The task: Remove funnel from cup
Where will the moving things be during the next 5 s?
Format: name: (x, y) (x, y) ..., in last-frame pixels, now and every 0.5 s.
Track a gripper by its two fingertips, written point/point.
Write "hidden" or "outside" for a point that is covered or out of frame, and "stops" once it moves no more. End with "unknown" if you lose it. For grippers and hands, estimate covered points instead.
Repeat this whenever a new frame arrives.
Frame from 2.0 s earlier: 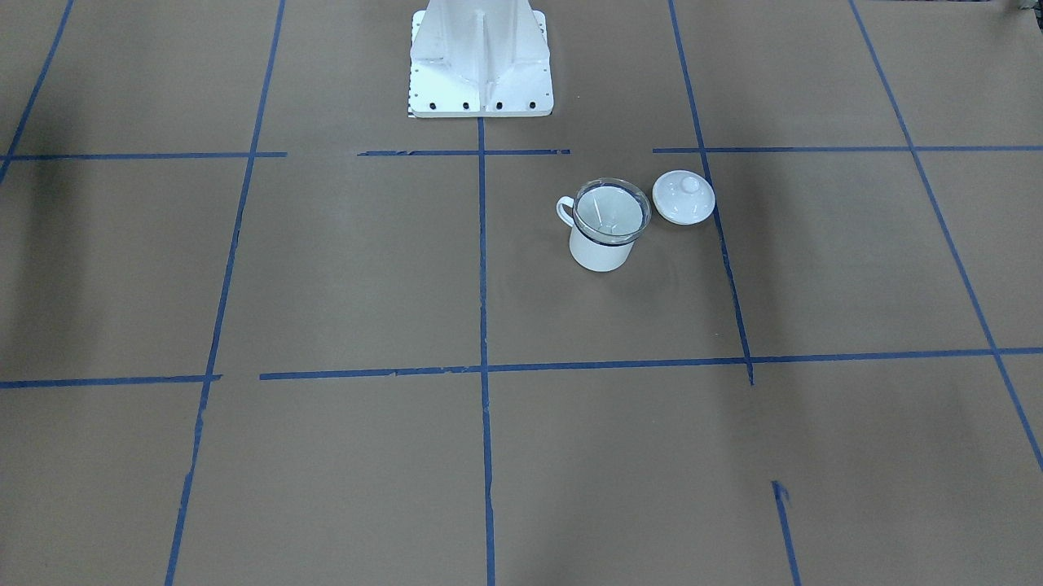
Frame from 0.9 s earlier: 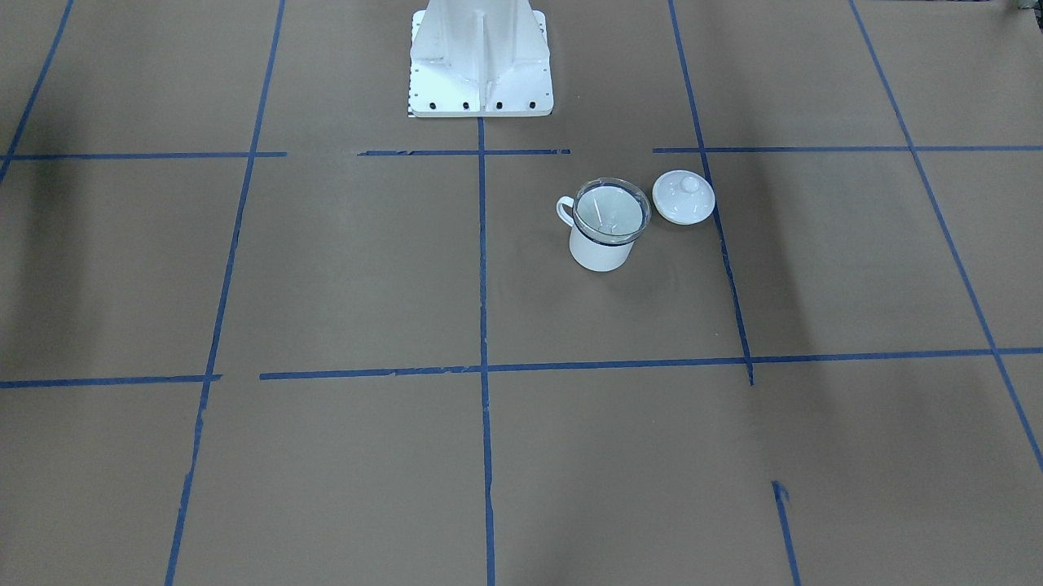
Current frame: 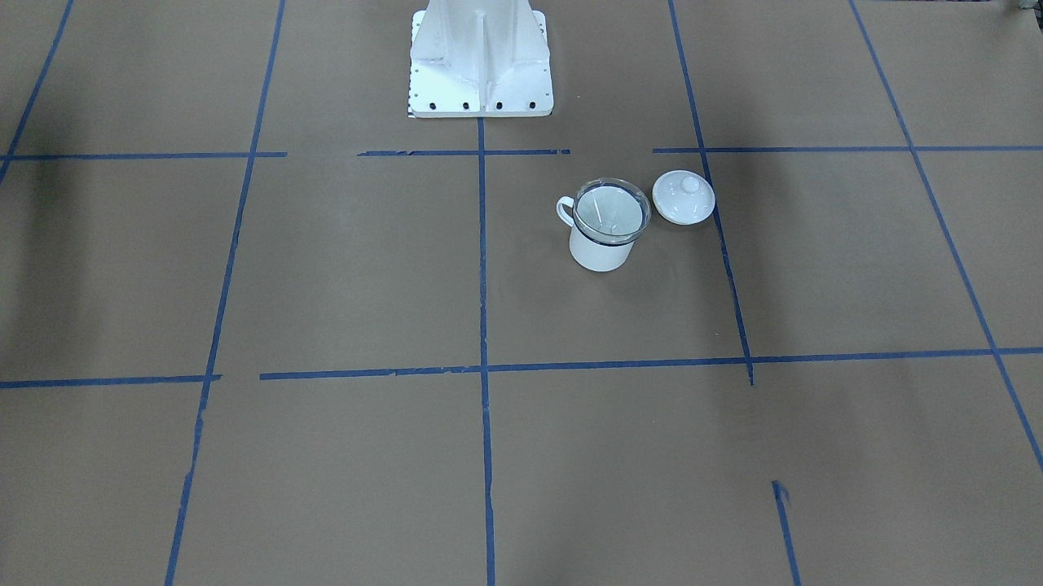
clear funnel: (611, 213) (611, 213) (611, 213) (611, 213) (611, 213) (611, 213) (618, 203) (627, 191) (636, 179) (655, 282) (675, 386)
robot's left gripper: outside (959, 183)/(926, 201) (757, 179)/(733, 214) (659, 204)/(642, 250) (631, 221)/(618, 265) (621, 215)/(608, 256) (610, 220)/(603, 246) (601, 220)/(600, 222) (624, 204)/(624, 206) (639, 286)/(638, 287) (669, 398)/(669, 399)

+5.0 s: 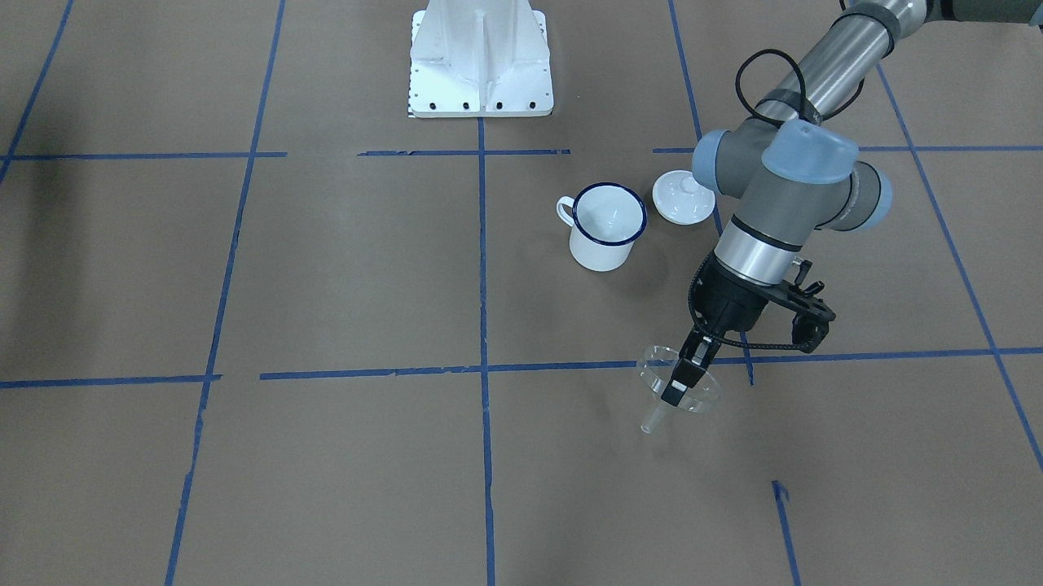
clear funnel: (675, 386) (679, 402) (678, 405) stops
robot's left gripper: (669, 398)/(669, 399) (676, 410)/(676, 411) (679, 408)/(678, 409) (678, 396)/(675, 403) (706, 331)/(687, 355) (728, 235)/(695, 262) (714, 176)/(680, 202) (709, 175)/(678, 199) (707, 178)/(679, 200) (701, 182)/(682, 198) (697, 180)/(679, 195)

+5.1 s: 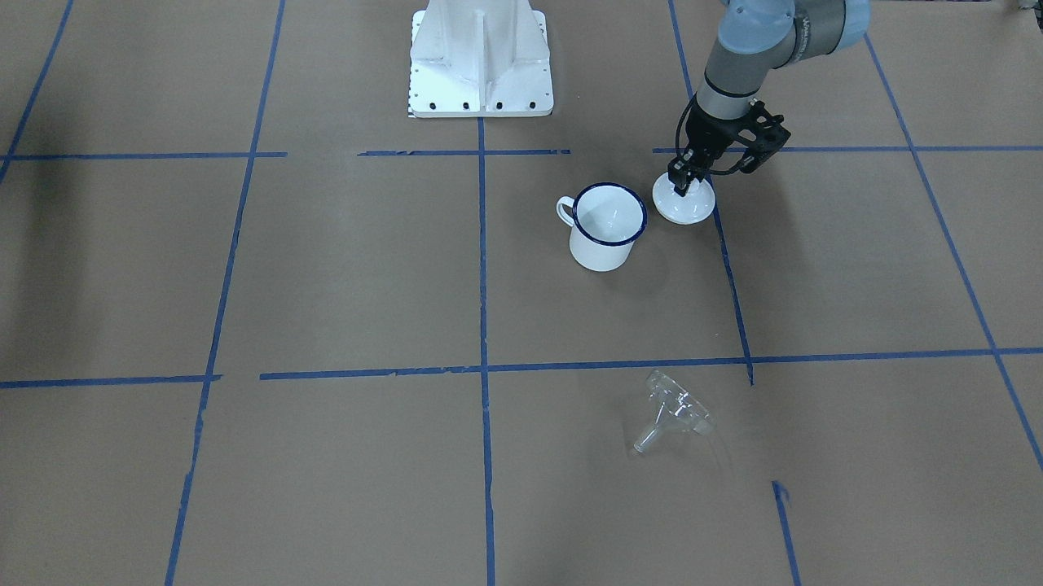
white round lid: (683, 197) (692, 176) (687, 162) (654, 171) (637, 185) (620, 199) (612, 206) stops
robot's left gripper: (696, 180)/(678, 194) (707, 164)/(694, 175) (691, 141)/(676, 153) (636, 166)/(620, 178) (630, 184)/(613, 196) (625, 186)/(608, 197) (625, 186)/(607, 197) (625, 187)/(608, 198) (623, 189)/(605, 200) stops

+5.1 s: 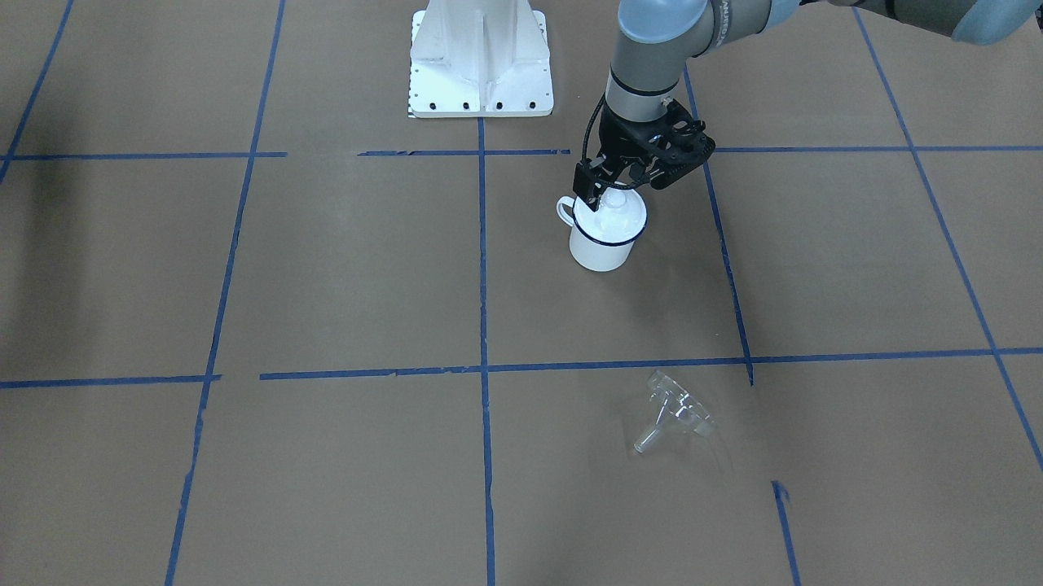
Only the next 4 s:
robot's left gripper: (633, 184)/(596, 206) (692, 191)/(639, 212) (923, 220)/(858, 228) outside outside outside outside stops

